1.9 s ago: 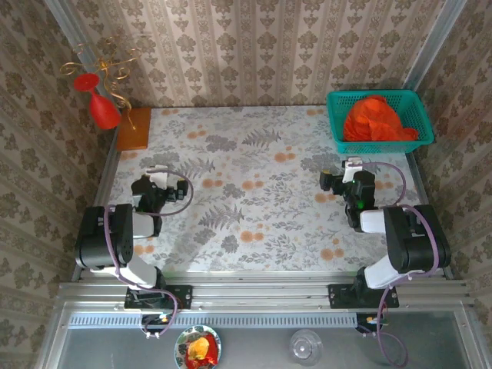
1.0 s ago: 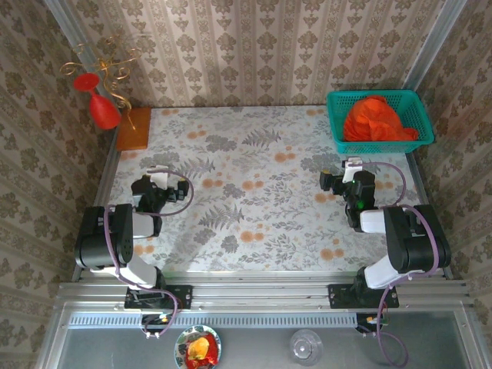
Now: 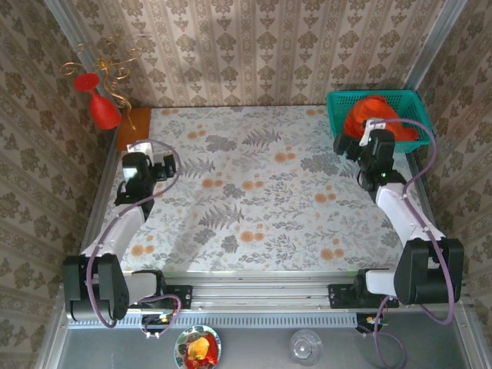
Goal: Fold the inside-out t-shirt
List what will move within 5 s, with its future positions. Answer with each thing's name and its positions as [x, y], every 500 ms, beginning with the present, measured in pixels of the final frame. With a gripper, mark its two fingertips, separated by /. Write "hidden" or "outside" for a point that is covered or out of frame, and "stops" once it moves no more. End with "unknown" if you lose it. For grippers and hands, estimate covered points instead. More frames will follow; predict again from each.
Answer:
orange t-shirt: [374, 122] [374, 122] [374, 122] [374, 122] [370, 120] [350, 115] [328, 138] [307, 161] [293, 175] stops
robot's left gripper: [138, 160]/[166, 157] [126, 172]/[152, 161] [131, 177]/[156, 167] [133, 177]/[158, 168] [135, 176]/[159, 167] [170, 158]/[195, 158] [194, 144]/[219, 148] [196, 155]/[219, 159] [204, 166]/[225, 168] [205, 167]/[226, 169] [210, 164]/[230, 167]
robot's right gripper: [342, 137]/[369, 141] [359, 117]/[378, 124] [362, 121]/[379, 127] [371, 119]/[375, 120] [376, 91]/[377, 91] [360, 70]/[361, 71] [310, 83]/[310, 83] [329, 138]/[338, 140] [285, 186]/[295, 184] [271, 220]/[283, 217] [289, 205]/[290, 205]

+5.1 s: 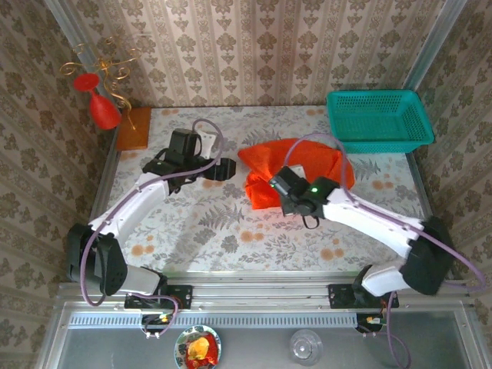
orange t-shirt: [293, 171] [304, 187] [314, 196] [320, 194] [324, 190] [320, 185] [311, 174] [302, 164] [284, 159] [264, 156] [261, 145]
robot's left gripper: [214, 163]/[234, 167] [266, 165]/[281, 185] [279, 174]/[290, 198] [282, 188]/[289, 215] [286, 202]/[294, 228] [293, 218]/[296, 231] [294, 229]/[295, 233] [243, 160]/[243, 160] [175, 87]/[175, 88] [177, 78]/[178, 79] [186, 40]/[186, 40]
robot's right gripper: [295, 199]/[295, 199] [324, 171]/[325, 171] [329, 152]/[330, 152] [326, 145]/[327, 145] [326, 135]/[327, 135] [320, 136]/[321, 136] [318, 134]/[319, 134] [348, 125]/[349, 125] [382, 124]/[383, 125] [362, 92]/[363, 92] [345, 55]/[346, 55]

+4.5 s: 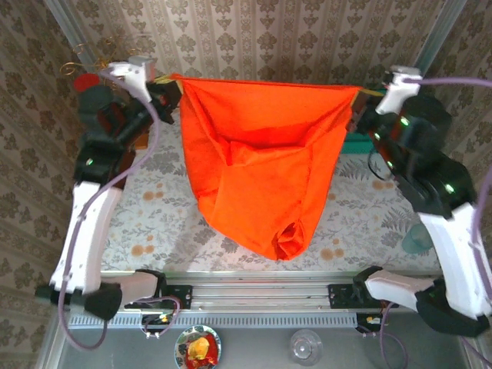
orange t-shirt: [264, 156] [261, 145] [258, 134] [260, 151] [261, 153] [261, 152] [266, 153] [269, 151] [269, 154] [266, 163] [260, 170]
robot's left gripper: [178, 78]/[179, 79] [185, 39]/[186, 39] [191, 128]/[192, 128] [208, 195]/[219, 197] [260, 184]/[269, 198] [267, 196]/[269, 200] [266, 166]/[266, 167] [269, 156]/[270, 157] [273, 158]/[273, 159] [276, 166]/[277, 167] [274, 162]/[275, 163]
robot's right gripper: [361, 92]/[362, 92] [345, 54]/[346, 54] [331, 113]/[331, 114] [308, 174]/[309, 174] [303, 167]/[303, 167] [312, 164]/[312, 164] [308, 173]/[315, 174] [273, 210]/[273, 209] [255, 191]/[256, 191] [252, 162]/[261, 162] [246, 171]/[262, 168]

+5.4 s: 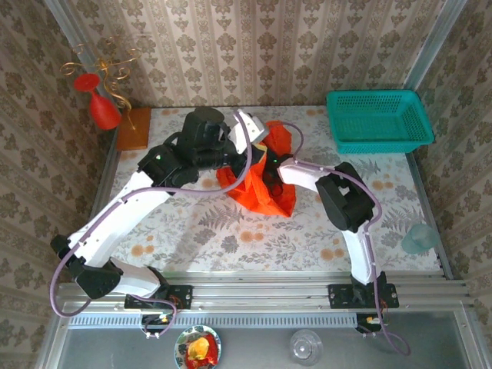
orange t-shirt: [262, 172] [257, 181] [258, 182] [255, 181] [250, 188] [250, 201] [249, 199] [248, 198] [232, 155] [189, 169] [211, 183]
robot's left gripper: [264, 149]/[265, 150] [225, 136]/[226, 136] [215, 165]/[216, 165] [189, 174]/[189, 174] [163, 168]/[164, 167] [209, 169]/[221, 170] [262, 175]/[268, 186] [265, 183]/[265, 184] [200, 120]/[201, 120] [193, 160]/[194, 160] [216, 148]/[216, 148]
robot's right gripper: [260, 180]/[263, 179] [265, 188]/[265, 188] [268, 173]/[269, 172] [302, 157]/[302, 157] [338, 186]/[338, 186] [310, 198]/[310, 198] [289, 184]/[289, 184] [288, 183]/[289, 182] [315, 173]/[315, 172] [314, 192]/[320, 191] [264, 187]/[276, 184]

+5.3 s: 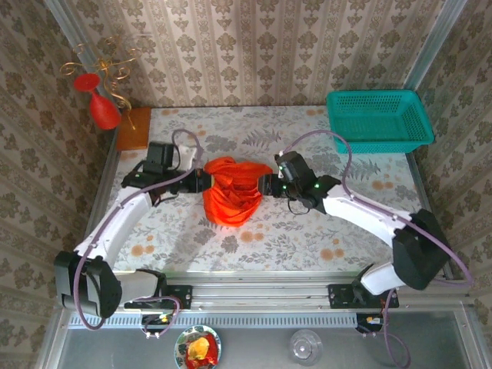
orange t-shirt: [234, 190] [234, 194] [228, 189] [245, 189] [247, 191] [244, 191] [244, 191] [246, 192] [251, 194] [261, 198] [262, 198]
robot's left gripper: [213, 181]/[213, 181] [208, 197]/[208, 197] [197, 187]/[198, 187] [204, 185]/[204, 185] [222, 197]/[222, 197] [221, 195]/[221, 195] [219, 196]/[219, 196] [218, 198]/[219, 197] [198, 192]/[206, 191] [216, 204]/[223, 201] [228, 219]/[232, 215]
robot's right gripper: [262, 184]/[275, 184] [253, 194]/[266, 197] [258, 181]/[258, 181] [316, 188]/[316, 188] [265, 197]/[276, 193] [228, 217]/[233, 198] [228, 203]/[231, 189] [230, 195]/[232, 186] [263, 184]/[264, 184] [291, 193]/[292, 193] [292, 193]/[292, 192]

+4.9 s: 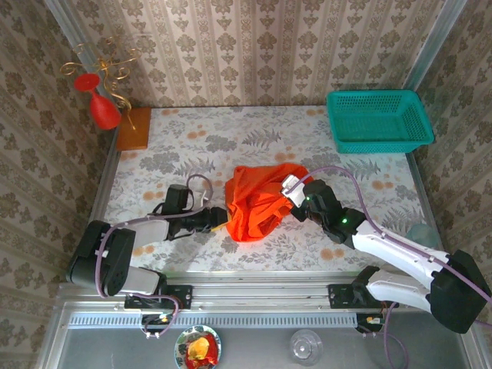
orange t-shirt: [262, 198] [264, 198] [264, 198] [264, 198] [261, 191] [255, 162] [257, 154] [264, 163] [275, 179] [263, 191] [264, 191]
robot's left gripper: [226, 222]/[231, 218] [233, 207]/[234, 206] [236, 215]/[239, 213] [237, 217]/[239, 216] [232, 200]/[232, 200] [145, 122]/[145, 121] [136, 121]/[136, 121] [160, 63]/[160, 63] [177, 164]/[178, 164] [180, 185]/[180, 185] [179, 183]/[180, 183]
robot's right gripper: [292, 193]/[292, 192] [292, 193]/[293, 192] [292, 192]/[293, 192] [293, 194]/[293, 193] [296, 185]/[296, 184] [351, 126]/[352, 126] [374, 128]/[375, 128] [341, 117]/[342, 117] [332, 194]/[345, 192] [321, 199]/[328, 201] [283, 180]/[292, 182]

